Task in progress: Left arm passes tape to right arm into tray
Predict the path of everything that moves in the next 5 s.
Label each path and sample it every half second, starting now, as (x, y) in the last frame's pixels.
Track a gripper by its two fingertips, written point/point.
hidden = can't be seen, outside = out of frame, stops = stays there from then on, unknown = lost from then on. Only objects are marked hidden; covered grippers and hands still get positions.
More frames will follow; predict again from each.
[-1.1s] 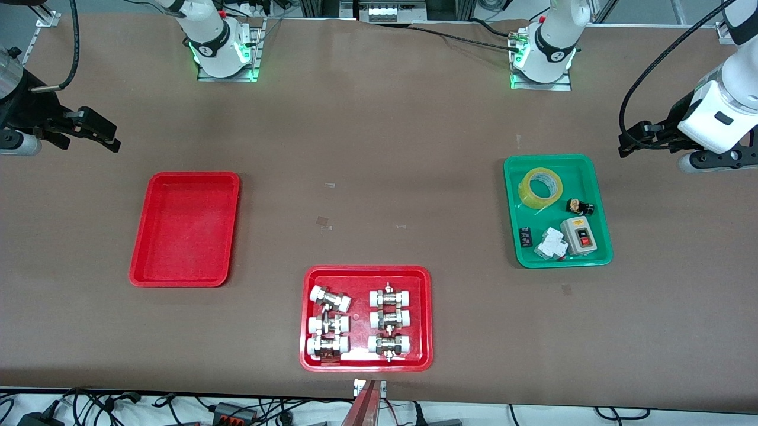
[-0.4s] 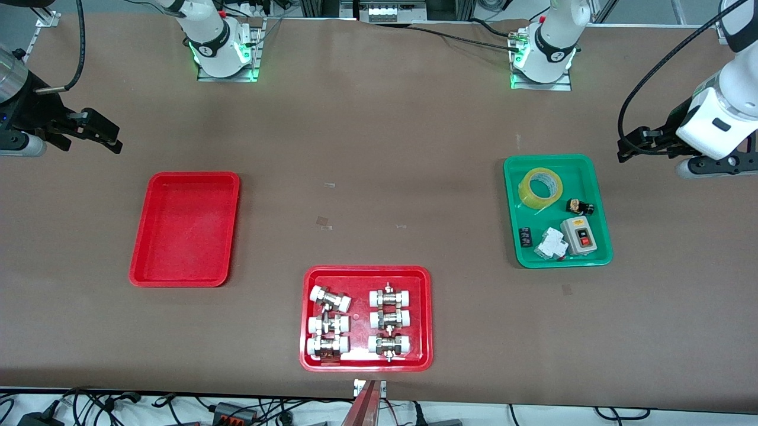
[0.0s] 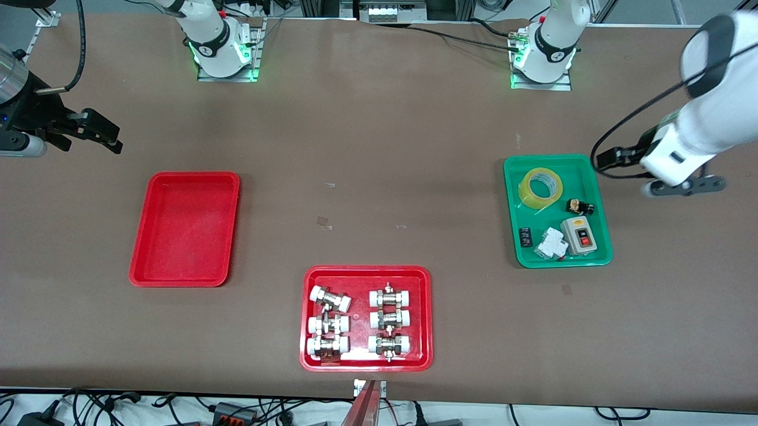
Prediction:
yellow tape roll: (540, 188) (540, 188) (540, 188) (541, 188) (545, 188) (549, 187) (526, 192) (451, 205) (366, 222) (333, 232) (324, 238)
robot's left gripper: (600, 168)/(641, 164) (561, 178)/(594, 175) (549, 185)/(579, 182) (554, 185)/(570, 184) (557, 185)/(564, 184) (573, 181)/(580, 181) (559, 186)/(567, 187) (476, 200)/(483, 200) (373, 217)/(379, 215) (331, 215)/(334, 210) (330, 221)/(332, 215)
robot's right gripper: (70, 147)/(118, 150) (71, 147)/(118, 150) (71, 147)/(118, 150) (71, 147)/(118, 150) (71, 147)/(118, 150) (71, 147)/(118, 150) (70, 148)/(117, 151) (96, 154)/(138, 156) (163, 167)/(194, 162) (252, 202)/(279, 192) (280, 227)/(303, 214)

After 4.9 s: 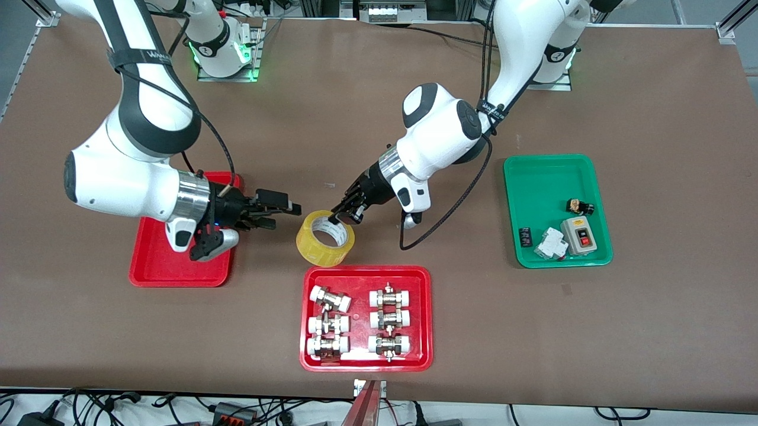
yellow tape roll: (324, 238) (324, 238) (323, 238) (292, 237) (260, 235) (231, 232) (213, 220) (197, 209) (198, 217) stops
robot's left gripper: (330, 221)/(332, 215) (329, 220)/(331, 214) (329, 221)/(331, 215) (329, 228)/(336, 217) (414, 271)/(437, 250) (535, 208)/(568, 187) (620, 180)/(668, 175) (602, 158)/(649, 153) (634, 167)/(681, 164) (622, 159)/(669, 159) (623, 157)/(670, 156)
robot's right gripper: (276, 225)/(300, 212) (295, 242)/(319, 230) (306, 245)/(322, 237) (305, 247)/(320, 239) (286, 248)/(300, 241) (206, 230)/(217, 223) (178, 207)/(183, 199) (187, 211)/(192, 202) (169, 230)/(184, 208) (108, 221)/(140, 199) (101, 167)/(146, 155)

